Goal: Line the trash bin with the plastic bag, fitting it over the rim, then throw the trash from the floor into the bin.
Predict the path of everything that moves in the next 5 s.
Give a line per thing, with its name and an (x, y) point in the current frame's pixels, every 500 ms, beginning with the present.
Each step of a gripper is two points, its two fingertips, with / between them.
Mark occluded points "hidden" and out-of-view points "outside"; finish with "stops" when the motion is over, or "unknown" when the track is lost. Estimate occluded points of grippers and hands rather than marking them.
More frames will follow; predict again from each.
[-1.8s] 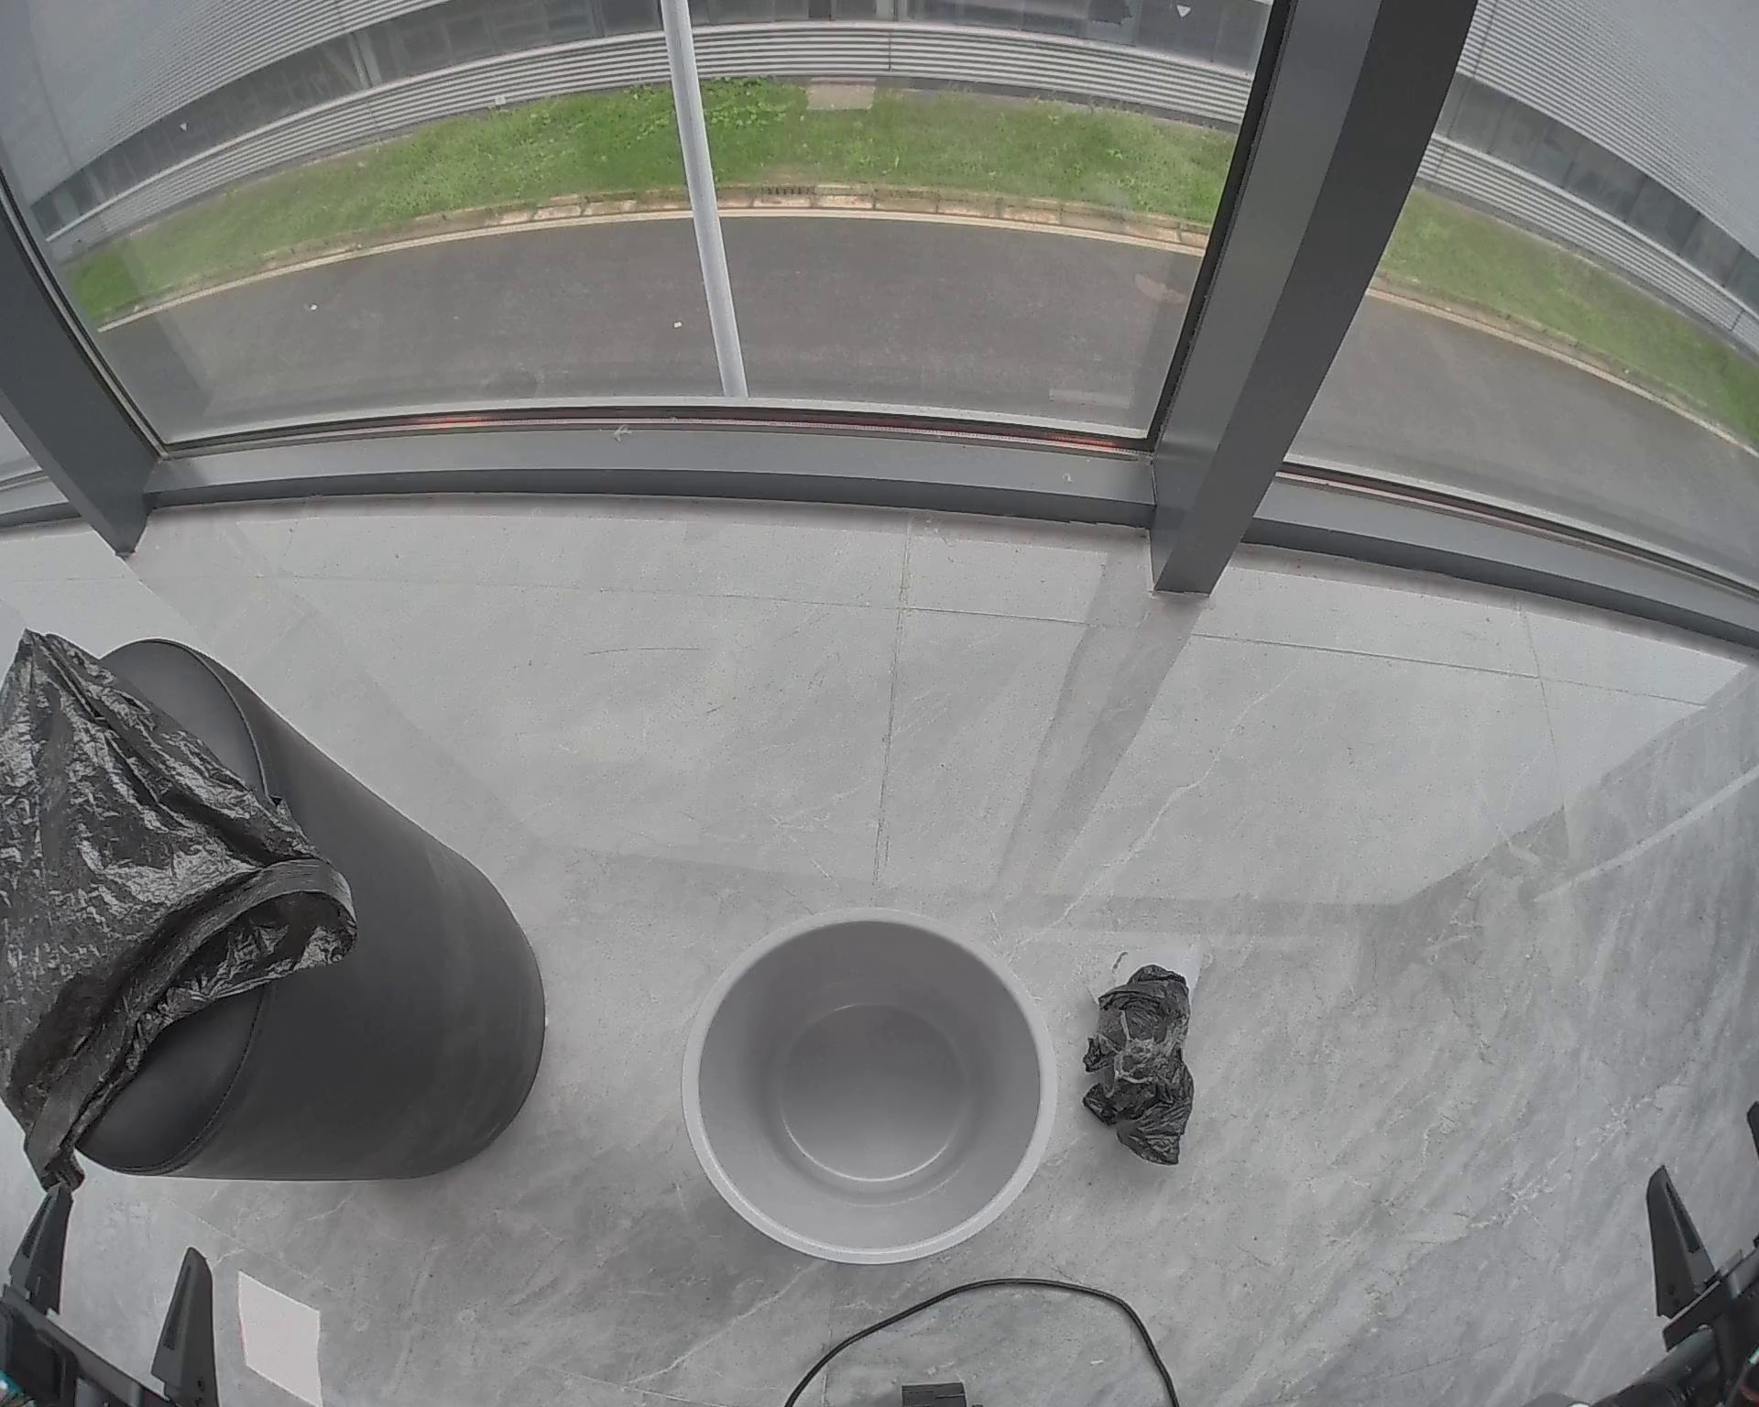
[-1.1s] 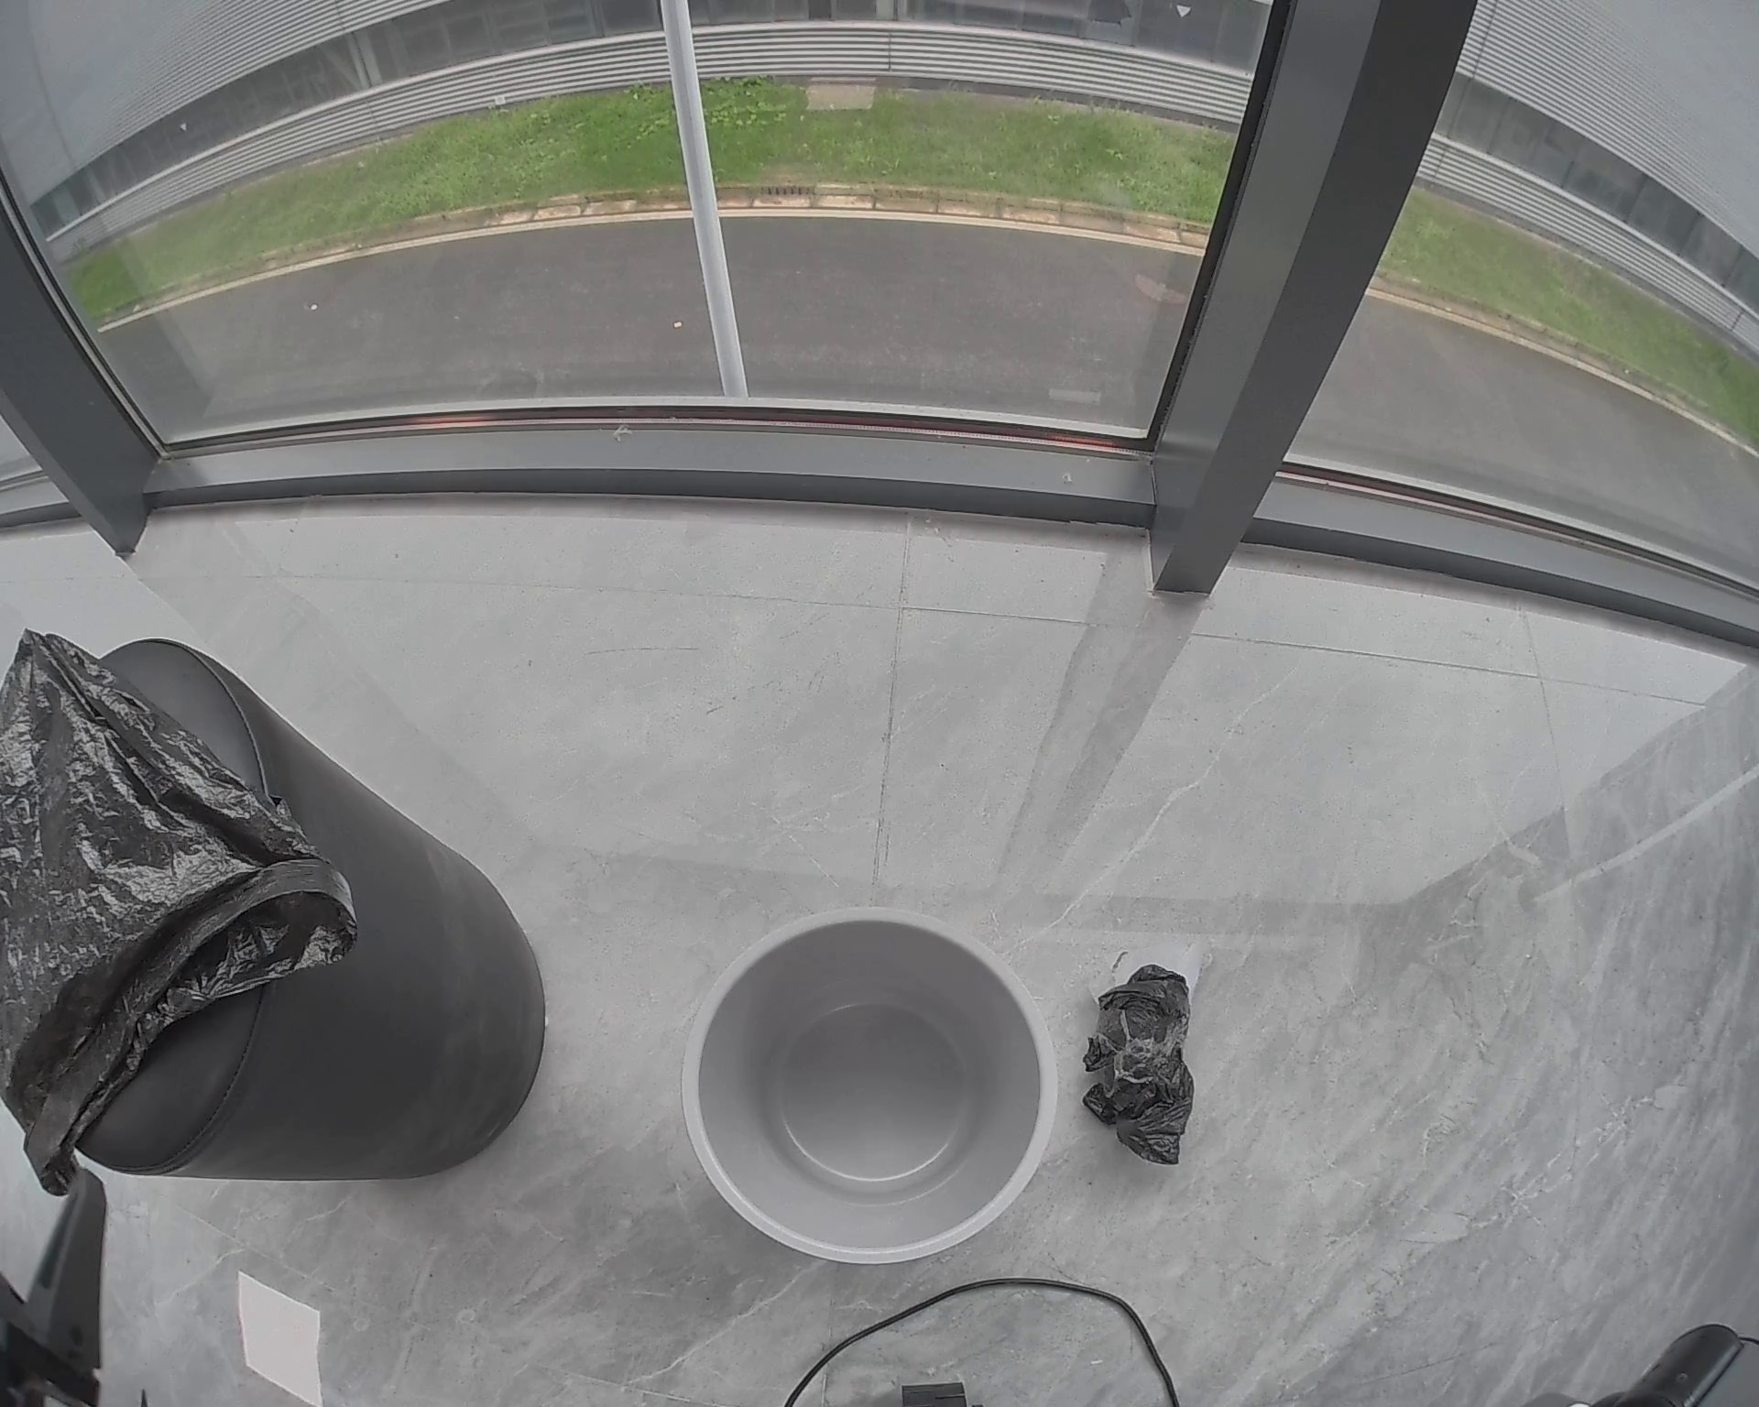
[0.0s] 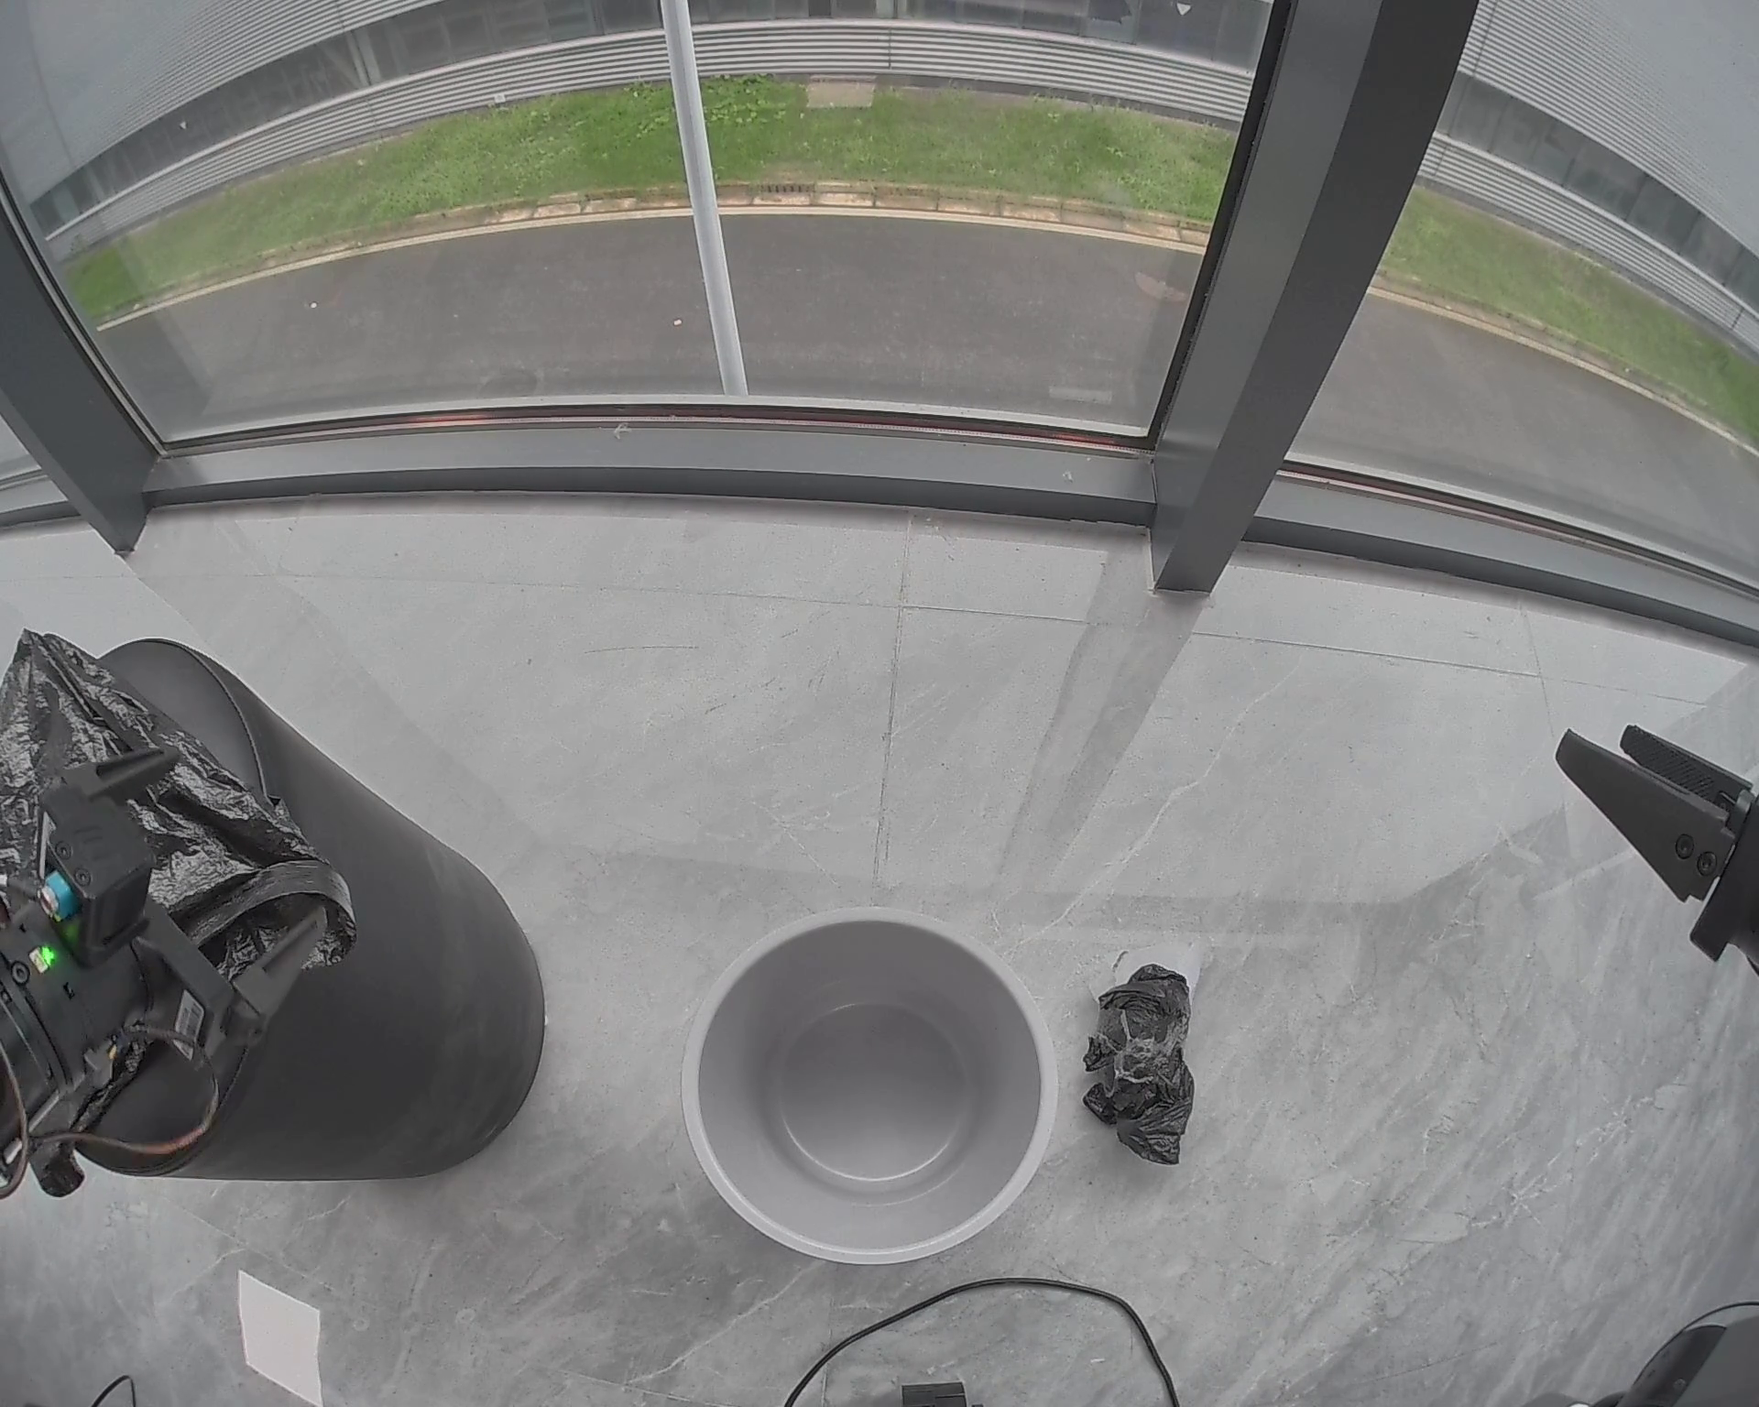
black plastic bin bag: (137, 879) (137, 879) (137, 879) (137, 879) (137, 879) (143, 879) (143, 879) (126, 879) (108, 875) (120, 861) (168, 787)
robot's left gripper: (191, 770)/(325, 922) (172, 753)/(296, 908) (175, 778)/(299, 937) (185, 813)/(304, 974) (190, 760)/(308, 914) (207, 764)/(322, 911) (212, 755)/(326, 901) (253, 795)/(271, 817) (242, 746)/(248, 751) (187, 547)/(193, 547) (236, 455)/(241, 450)
robot's right gripper: (1578, 743)/(1634, 736) (1574, 755)/(1631, 747) (1571, 759)/(1629, 751) (1573, 761)/(1631, 752) (1575, 766)/(1632, 756) (1577, 766)/(1633, 756) (1580, 766)/(1635, 757) (1585, 765)/(1638, 755) (1590, 759)/(1642, 749) (1480, 738)/(1560, 729) (1187, 702)/(1328, 681)

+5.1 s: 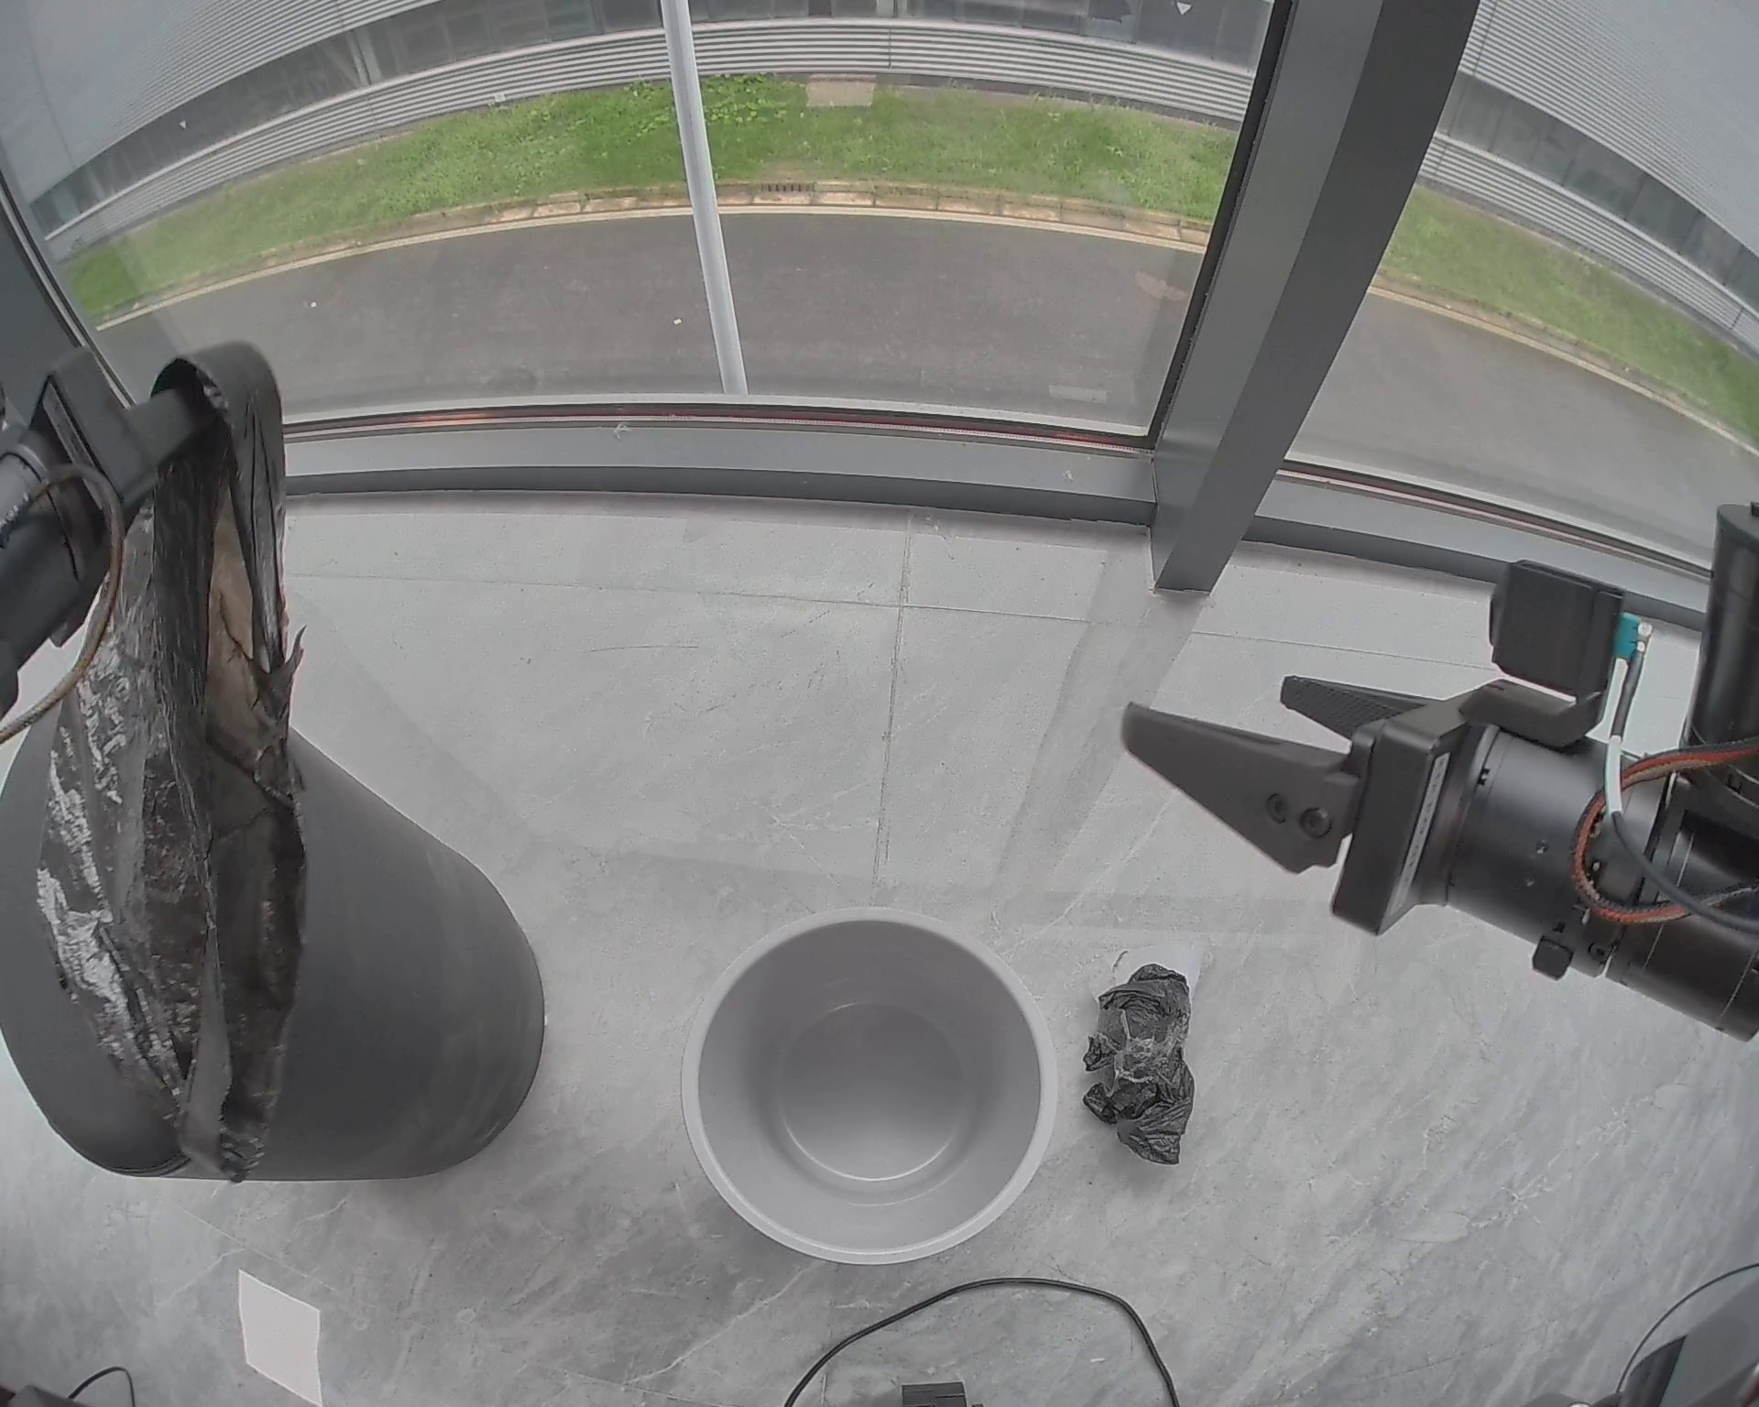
black plastic bin bag: (179, 769) (355, 573) (426, 481) (426, 458) (430, 473) (407, 445) (391, 478) (471, 581) (703, 850) (812, 1008) (907, 1134)
robot's left gripper: (249, 404)/(254, 398) (268, 66)/(271, 54) (295, 16)/(296, 3) (368, 21)/(368, 5) (340, 4)/outside (271, 15)/outside (281, 27)/(278, 7) (320, 136)/(317, 116) (540, 682)/(543, 674) (697, 1076)/(704, 1075) (747, 1257)/(753, 1258)
robot's right gripper: (1140, 718)/(1290, 690) (845, 998)/(1044, 880) (663, 980)/(874, 881) (618, 1013)/(823, 924) (634, 959)/(837, 891) (622, 925)/(829, 869) (695, 923)/(717, 916) (772, 960)/(780, 957) (992, 1034)/(1000, 1031) (1063, 972)/(1070, 971) (1068, 1030)/(1074, 1030)

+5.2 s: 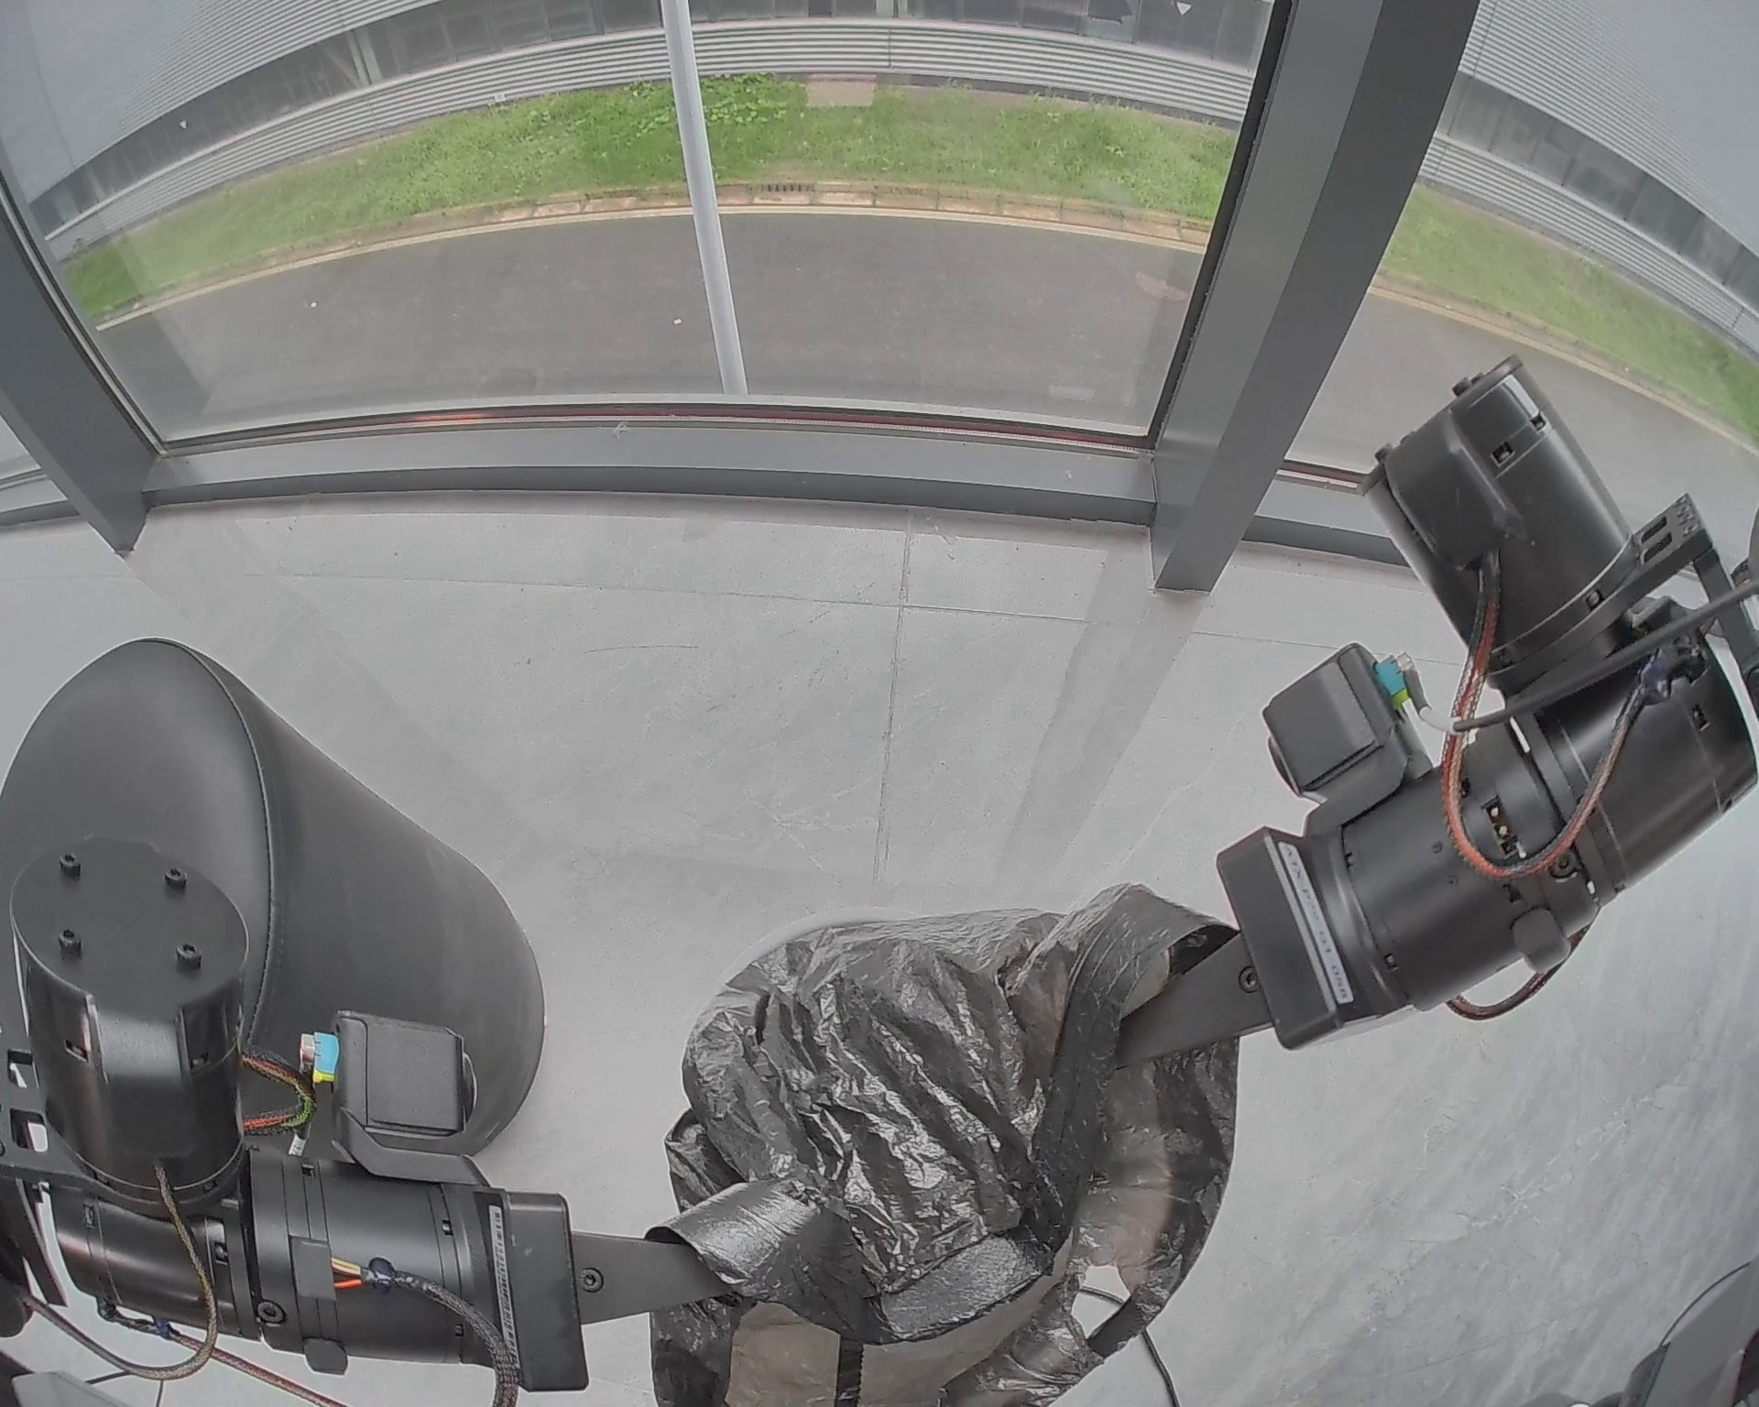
black plastic bin bag: (934, 1160) (967, 1168) (929, 1149) (897, 1139) (855, 1133) (842, 1120) (816, 1099) (825, 1069) (842, 1090) (851, 1100) (856, 1106)
robot's left gripper: (760, 1280)/(767, 1281) (789, 1345)/(796, 1346) (826, 1249)/(833, 1248) (789, 1183)/(794, 1181) (727, 1116)/(732, 1114) (685, 1059)/(689, 1056) (620, 990)/(624, 986) (637, 953)/(641, 949) (678, 1000)/(682, 996) (715, 1031)/(719, 1028) (710, 1034)/(714, 1031)
robot's right gripper: (1115, 1052)/(1122, 1052) (1127, 1069)/(1134, 1068) (1035, 1058)/(1043, 1057) (974, 1063)/(981, 1063) (906, 1077)/(913, 1077) (881, 1082)/(888, 1082) (891, 1091)/(897, 1091) (945, 1060)/(950, 1060) (969, 1110)/(975, 1109) (976, 1077)/(980, 1076) (980, 1081)/(985, 1081)

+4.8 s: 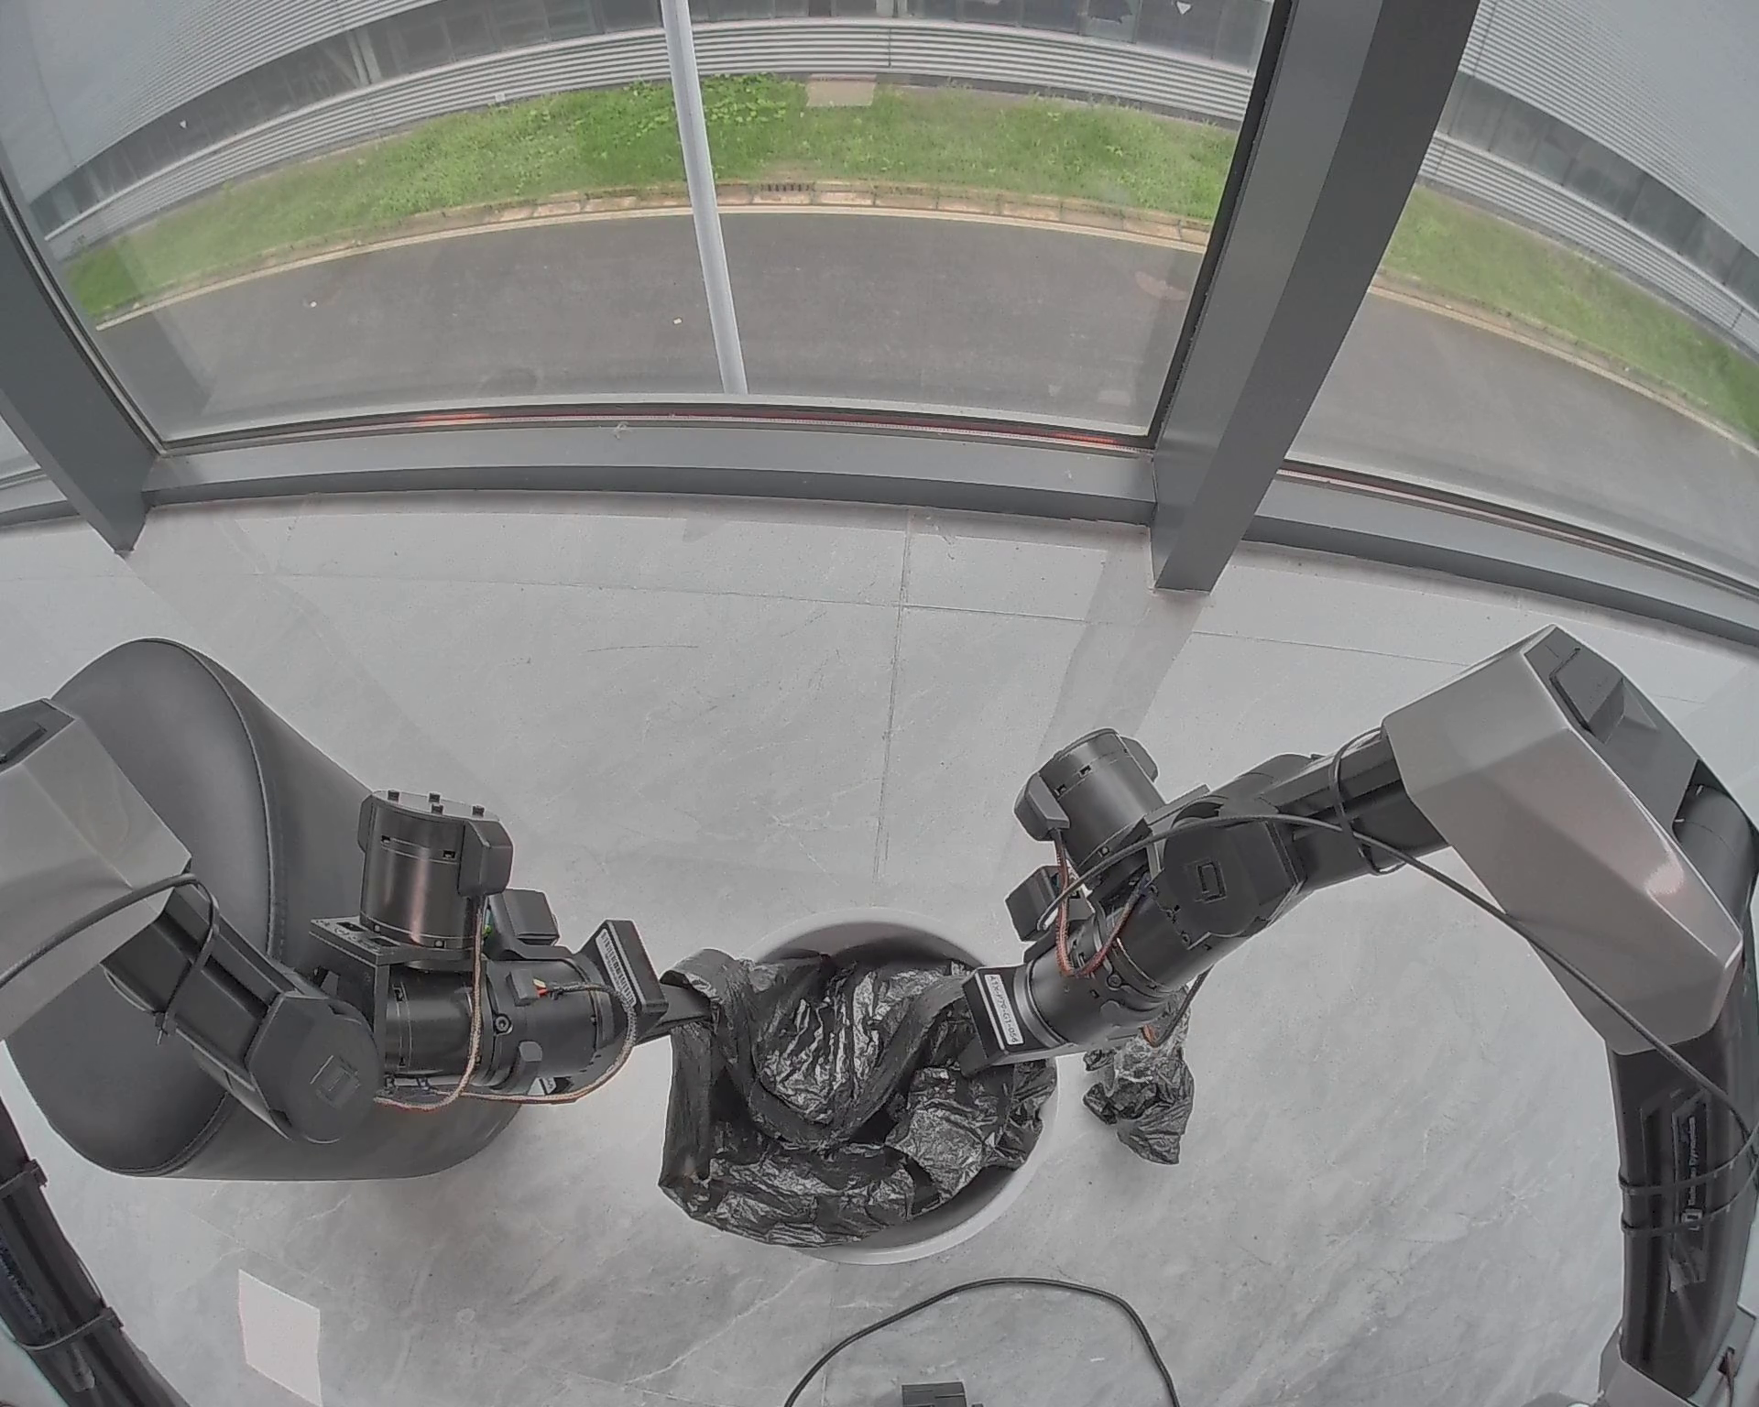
black plastic bin bag: (849, 1096) (866, 1121) (872, 1121) (875, 1121) (877, 1122) (877, 1124) (876, 1125) (875, 1126) (875, 1124) (879, 1106) (879, 1098)
robot's left gripper: (713, 1025)/(717, 1022) (718, 1060)/(722, 1057) (735, 1077)/(739, 1074) (734, 1049)/(738, 1046) (734, 1053)/(737, 1050) (734, 1055)/(737, 1051) (735, 1058)/(738, 1055) (735, 1057)/(739, 1053) (735, 1055)/(738, 1052) (745, 997)/(748, 993) (752, 979)/(755, 976)
robot's right gripper: (967, 1065)/(972, 1064) (1023, 1121)/(1028, 1120) (1035, 1128)/(1040, 1127) (1024, 1119)/(1028, 1118) (1033, 1135)/(1038, 1134) (1030, 1135)/(1036, 1134) (1041, 1147)/(1046, 1146) (1042, 1171)/(1071, 1163) (1006, 1157)/(1134, 1125) (922, 1045)/(1059, 1003) (861, 1080)/(989, 1021)

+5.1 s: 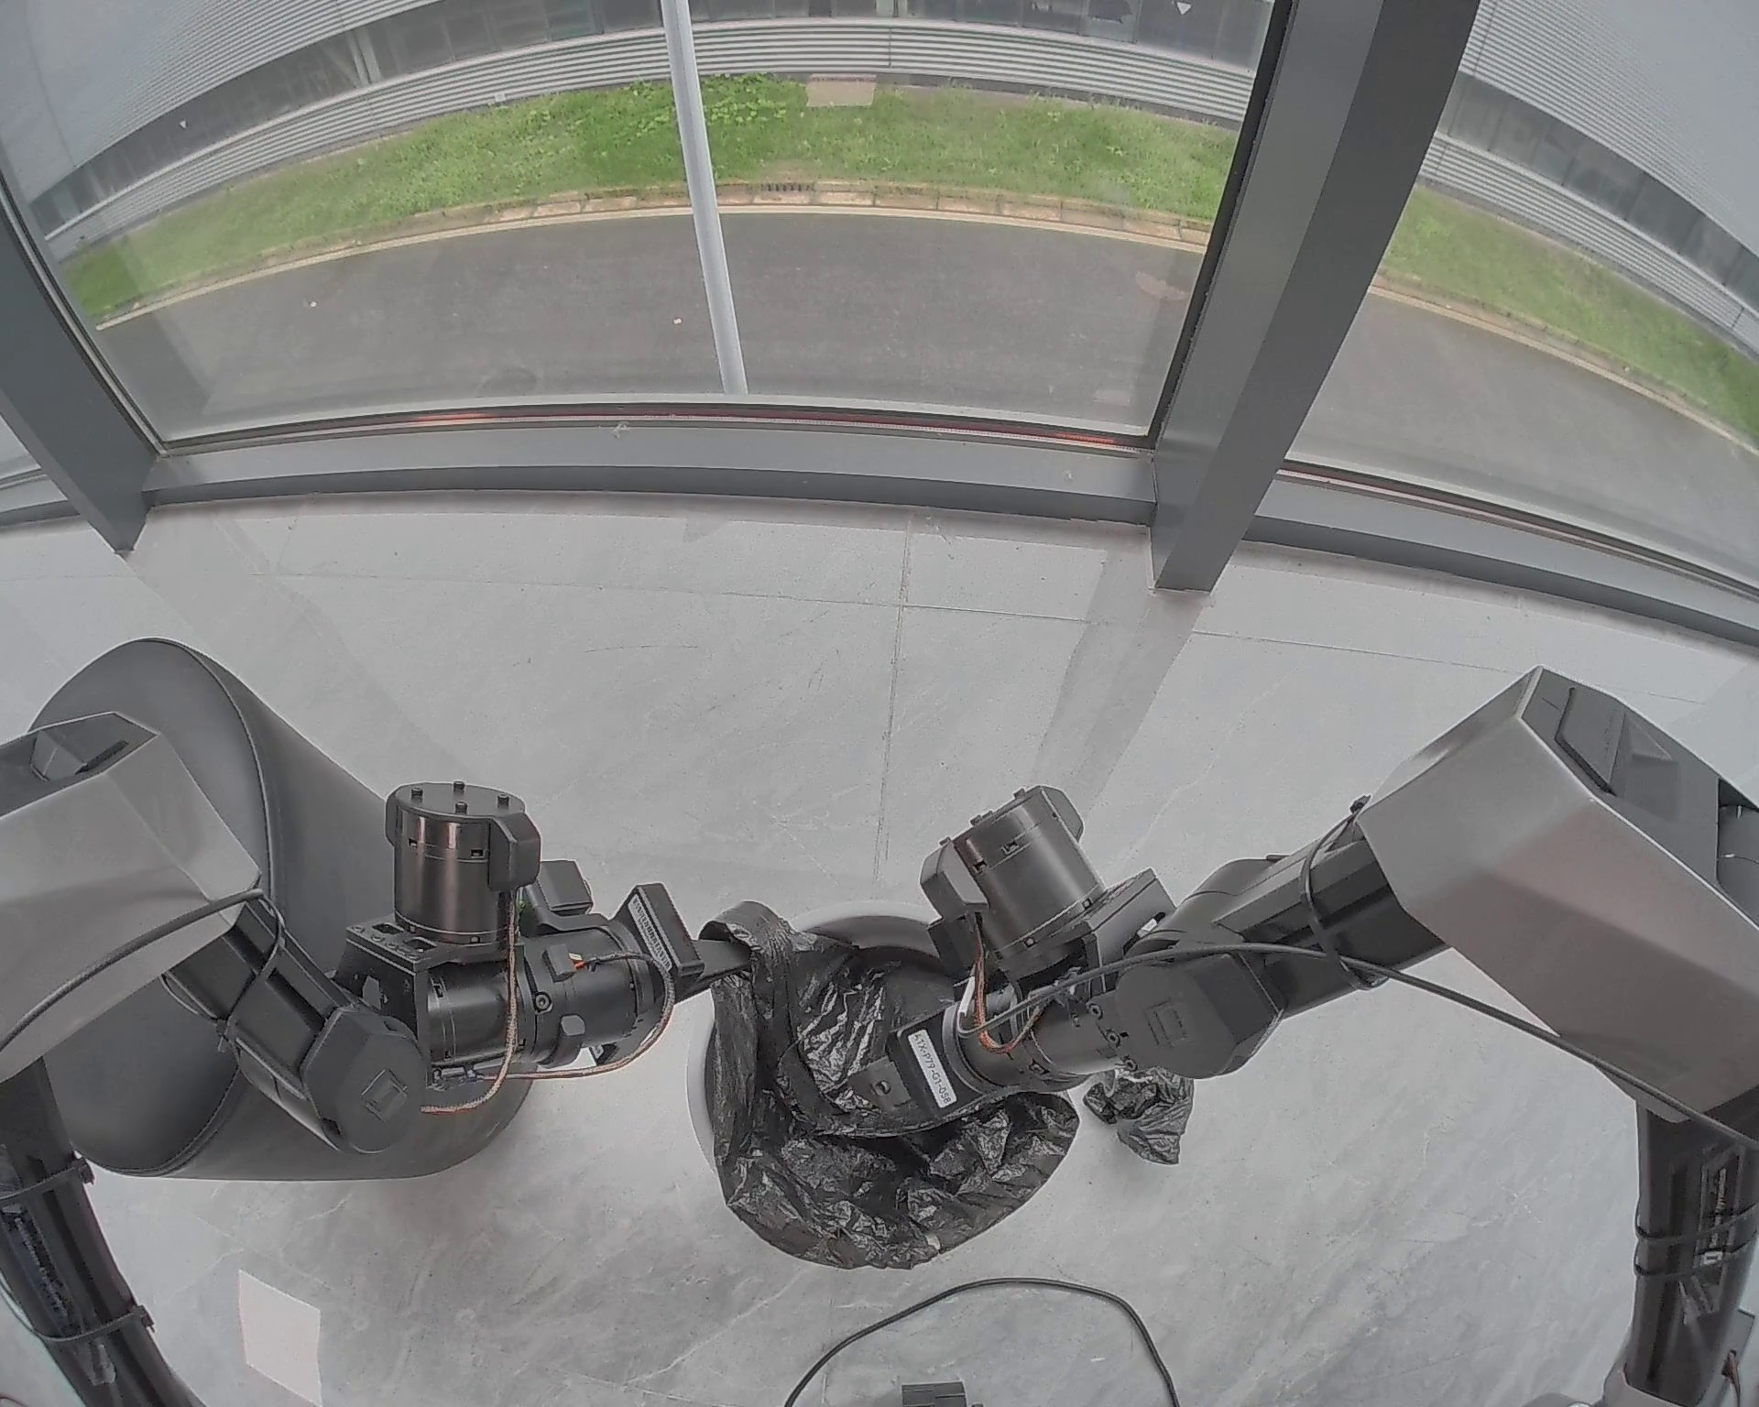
black plastic bin bag: (879, 1096) (873, 1088) (871, 1085) (869, 1083) (866, 1081) (866, 1079) (866, 1075) (875, 1063) stops
robot's left gripper: (753, 975)/(756, 972) (746, 948)/(749, 945) (736, 941)/(739, 937) (734, 940)/(737, 936) (732, 938)/(735, 934) (731, 936)/(734, 932) (731, 937)/(734, 933) (731, 938)/(734, 934) (732, 945)/(735, 941) stops
robot's right gripper: (862, 1078)/(989, 1016) (882, 1129)/(1002, 1045) (900, 1131)/(1004, 1026) (901, 1141)/(995, 1022) (854, 1110)/(941, 993) (848, 1081)/(911, 1000) (886, 1040)/(889, 1036) (928, 1011)/(932, 1006) (988, 922)/(992, 917) (1004, 905)/(1009, 901) (1034, 897)/(1039, 893)

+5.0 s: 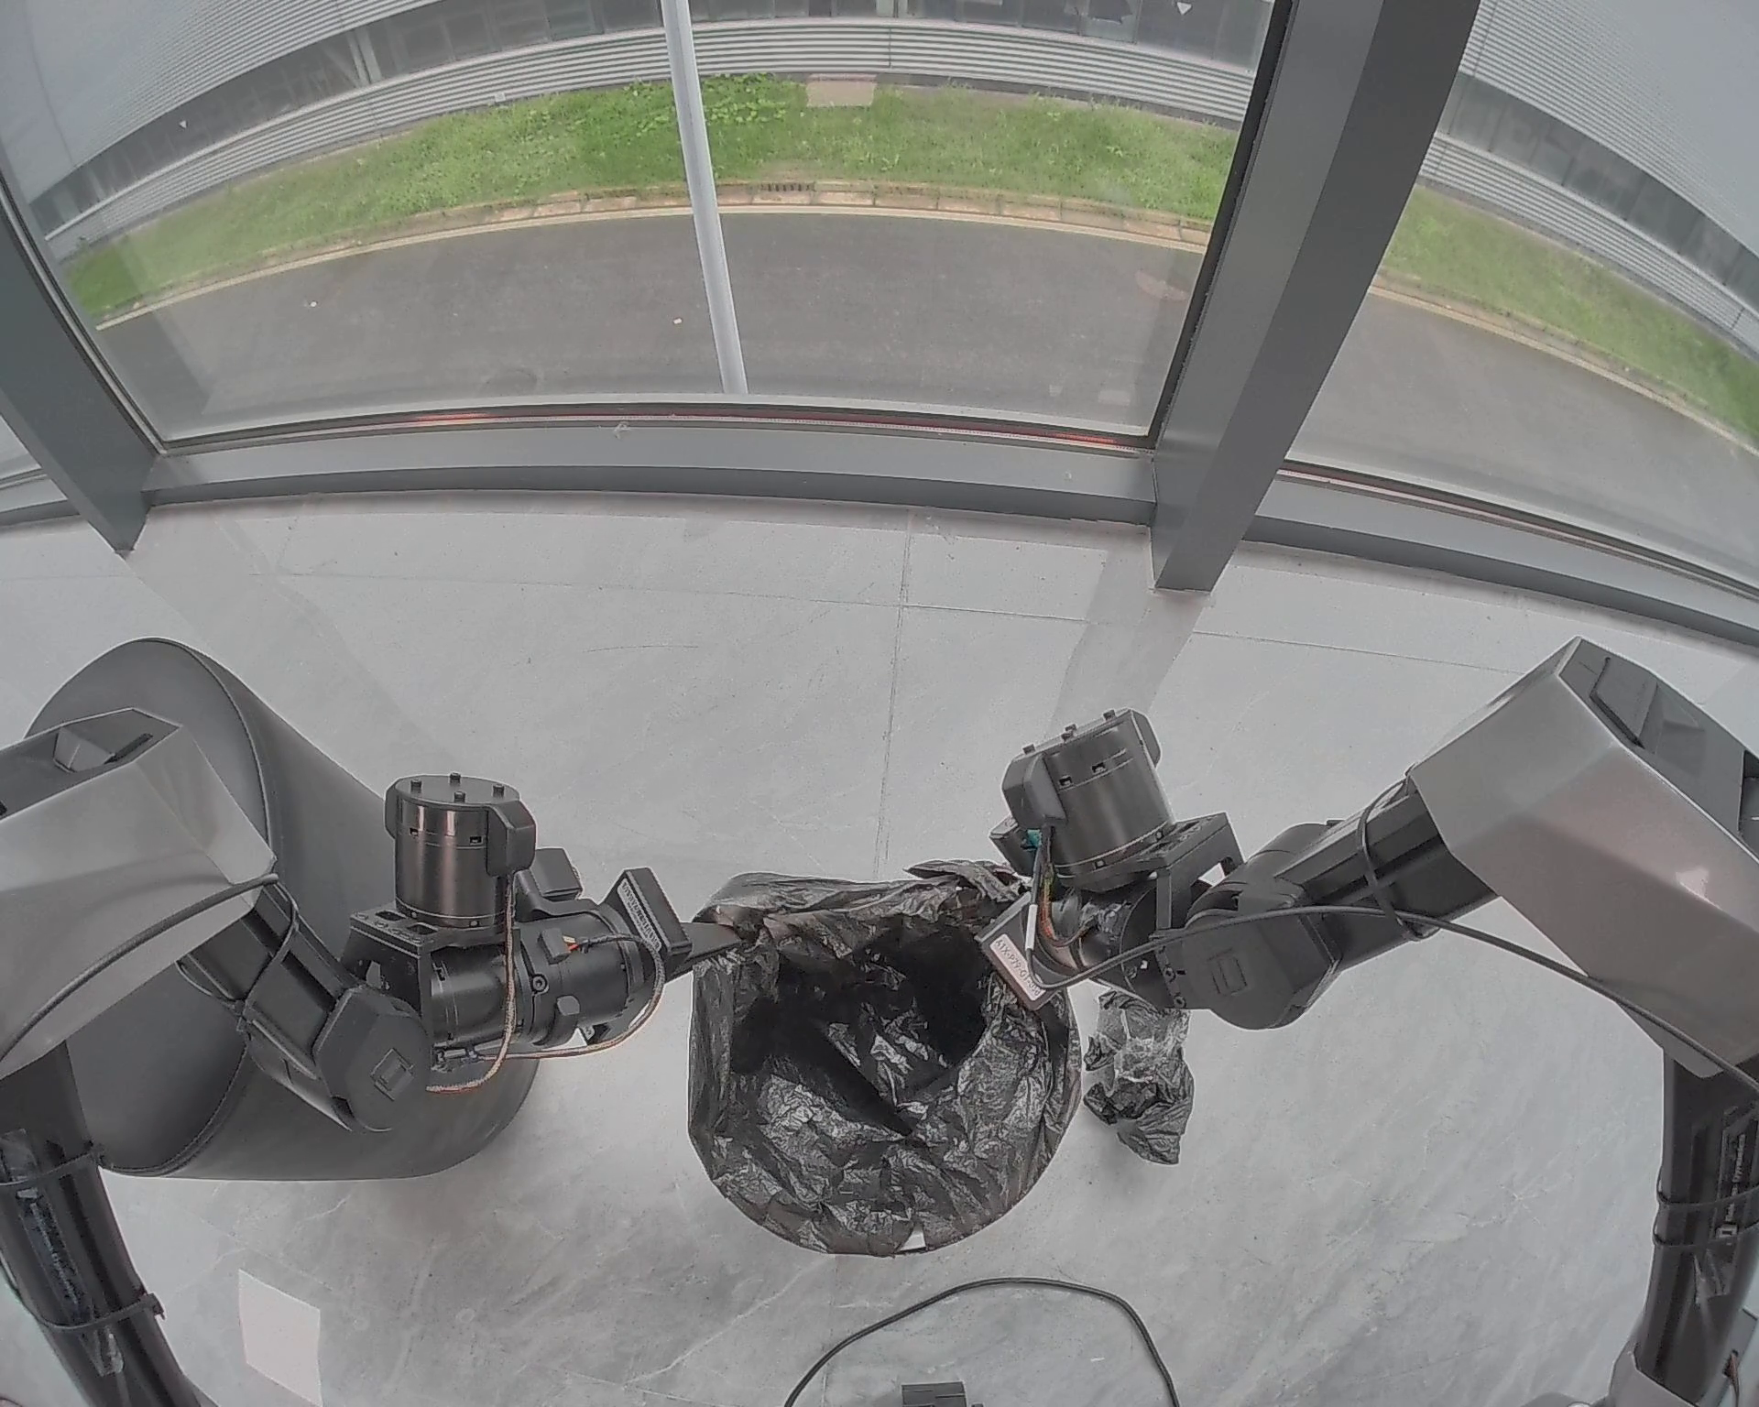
robot's right gripper: (1034, 897)/(1039, 893) (1047, 881)/(1052, 877) (1062, 896)/(1067, 892) (1080, 925)/(1084, 921) (1046, 922)/(1051, 919) (1010, 927)/(1094, 873) (998, 876)/(1127, 805) (989, 850)/(1124, 787) (1008, 884)/(1138, 822) (1022, 891)/(1150, 832) (1033, 898)/(1164, 839)

